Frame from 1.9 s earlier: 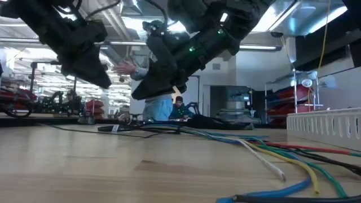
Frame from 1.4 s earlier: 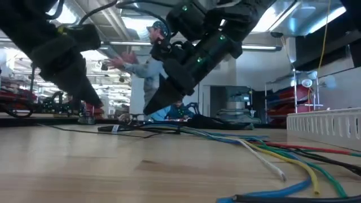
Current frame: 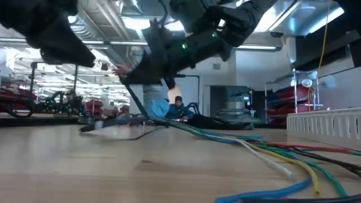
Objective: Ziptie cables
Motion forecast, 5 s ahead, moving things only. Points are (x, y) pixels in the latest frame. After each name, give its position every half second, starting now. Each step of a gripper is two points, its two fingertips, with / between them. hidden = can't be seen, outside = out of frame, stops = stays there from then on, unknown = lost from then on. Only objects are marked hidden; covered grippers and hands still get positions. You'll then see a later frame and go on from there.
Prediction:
multicolored cable bundle: (246, 145) (239, 145) (236, 144) (235, 144) (233, 144) (232, 144) stops
black zip tie: (138, 103) (130, 97) (127, 95) (126, 96) (122, 99) (121, 99) (121, 99) (121, 99) (117, 98) (116, 96) (113, 104)
black zip tie with bent tail: (129, 139) (97, 142) (85, 143) (86, 142) (88, 142) (88, 143) (88, 143) (88, 143) (87, 144) (85, 145) (87, 142)
left gripper: (91, 67)/(95, 58) (105, 74)/(109, 65) (119, 78)/(123, 71) (127, 81)/(131, 76) (127, 83)/(129, 80) (126, 82)/(129, 79) (126, 82)/(129, 79) (126, 82)/(129, 78) (122, 88)/(124, 85) (118, 89)/(120, 86) (110, 100)/(113, 97)
right gripper: (121, 79)/(124, 84) (116, 66)/(120, 72) (115, 61)/(118, 68) (120, 59)/(124, 66) (128, 55)/(132, 62) (117, 51)/(121, 61) (113, 55)/(116, 63) (110, 56)/(112, 61) (126, 42)/(128, 46) (126, 45)/(129, 48) (126, 78)/(130, 85)

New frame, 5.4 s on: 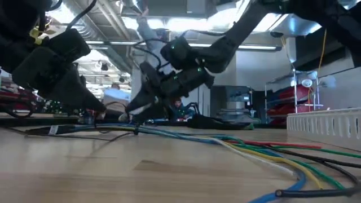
black zip tie: (111, 113) (106, 118) (100, 123) (105, 128) (106, 129) (106, 129) (110, 126) (123, 116) (130, 102) (130, 100) (129, 105)
black zip tie with bent tail: (90, 139) (89, 139) (87, 140) (99, 140) (98, 139) (96, 139) (101, 139) (127, 139) (133, 143) (128, 144) (128, 144)
left gripper: (103, 112)/(106, 108) (104, 112)/(106, 109) (104, 113)/(107, 110) (99, 95)/(102, 91) (108, 84)/(111, 74) (104, 117)/(109, 111) (102, 127)/(107, 123) (111, 102)/(115, 96) (122, 83)/(128, 74) (129, 83)/(134, 77) (133, 89)/(137, 85)
right gripper: (125, 109)/(131, 120) (122, 114)/(127, 121) (118, 118)/(123, 122) (125, 87)/(128, 91) (147, 89)/(153, 93) (136, 123)/(150, 128) (126, 117)/(141, 122) (130, 93)/(136, 98) (126, 70)/(131, 75) (122, 64)/(127, 70) (123, 65)/(128, 70)

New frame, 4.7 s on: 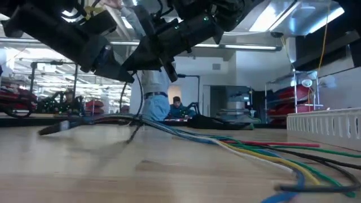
multicolored cable bundle: (228, 143) (221, 142) (214, 140) stops
black zip tie: (131, 101) (127, 107) (125, 108) (127, 100) (127, 101) stops
black zip tie with bent tail: (125, 143) (130, 144) (133, 145) (134, 146) (135, 146) (135, 146) (139, 145) (148, 145) (157, 144) (161, 144) (161, 144)
left gripper: (131, 83)/(134, 80) (135, 93)/(138, 89) (138, 99)/(141, 94) (138, 91)/(141, 85) (138, 90)/(141, 85) (138, 89)/(141, 85) (138, 89)/(141, 85) stops
right gripper: (121, 65)/(126, 70) (124, 65)/(129, 70) (135, 70)/(139, 75) (168, 88)/(173, 94) (155, 78)/(159, 84) (142, 68)/(146, 74) (137, 62)/(141, 69) (145, 62)/(148, 72) (152, 62)/(155, 74) (147, 63)/(150, 74) (133, 65)/(137, 73)

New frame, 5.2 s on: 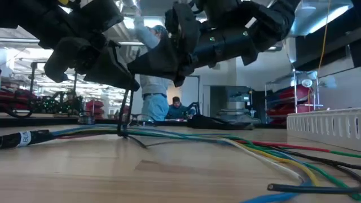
multicolored cable bundle: (212, 139) (211, 139) (209, 138) (208, 139) (209, 139) (210, 139) (210, 139) (203, 138) (200, 138) stops
black zip tie: (126, 104) (125, 104) (123, 106) (120, 106) (122, 108) (124, 106) (127, 103) (133, 97) (130, 99) stops
black zip tie with bent tail: (161, 144) (161, 146) (179, 151) (186, 145) (182, 141) (184, 144) (187, 143) (220, 155) (234, 154) (238, 153) (237, 153)
right gripper: (127, 66)/(131, 72) (135, 67)/(139, 72) (146, 73)/(150, 77) (157, 79)/(161, 85) (140, 74)/(144, 84) (134, 68)/(138, 78) (134, 68)/(137, 74) (144, 74)/(147, 78) (167, 62)/(170, 65) (179, 77)/(182, 82) (164, 92)/(168, 102)

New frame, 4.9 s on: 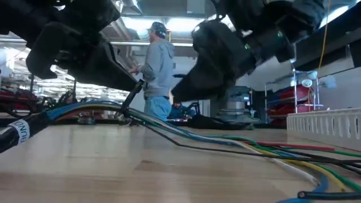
multicolored cable bundle: (200, 138) (195, 137) (186, 137) (183, 138) (188, 138) (190, 138) (190, 137) (190, 137) (190, 136) (192, 136) (194, 135)
black zip tie: (132, 96) (121, 96) (107, 101) (113, 127) (116, 130) (117, 131) (115, 129) (111, 126) (107, 122) stops
black zip tie with bent tail: (238, 153) (235, 155) (206, 159) (222, 137) (228, 141) (234, 142) (228, 144) (215, 146) (202, 149) (201, 145) (203, 139)
left gripper: (137, 92)/(140, 86) (125, 90)/(129, 84) (110, 95)/(114, 88) (102, 101)/(106, 96) (99, 102)/(104, 97) (97, 111)/(102, 106) (95, 122)/(100, 118) (93, 131)/(99, 126) (91, 140)/(98, 135) stops
right gripper: (171, 91)/(175, 102) (136, 92)/(142, 101) (102, 110)/(110, 118) (101, 138)/(110, 140) (125, 137)/(132, 141) (134, 136)/(140, 141) (134, 134)/(139, 138) (132, 129)/(139, 132) (131, 124)/(138, 127) (149, 125)/(156, 128) (171, 128)/(179, 131)

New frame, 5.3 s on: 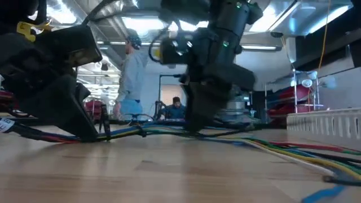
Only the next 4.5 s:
black zip tie: (105, 121) (106, 122) (101, 123) (98, 124) stops
black zip tie with bent tail: (205, 136) (234, 146) (236, 148) stops
left gripper: (90, 142)/(98, 137) (89, 137)/(97, 132) (74, 126)/(86, 118) (67, 117)/(79, 110) (71, 111)/(78, 108) (76, 113)/(82, 111) (77, 114)/(83, 106) (78, 114)/(85, 102) (83, 116)/(89, 100) (99, 123)/(105, 107)
right gripper: (185, 129)/(193, 133) (152, 117)/(158, 121) (147, 111)/(151, 116) (141, 107)/(145, 111) (136, 104)/(140, 108) (119, 87)/(129, 96) (122, 91)/(132, 100) (125, 96)/(135, 105) (128, 100)/(137, 108) (126, 100)/(135, 108)

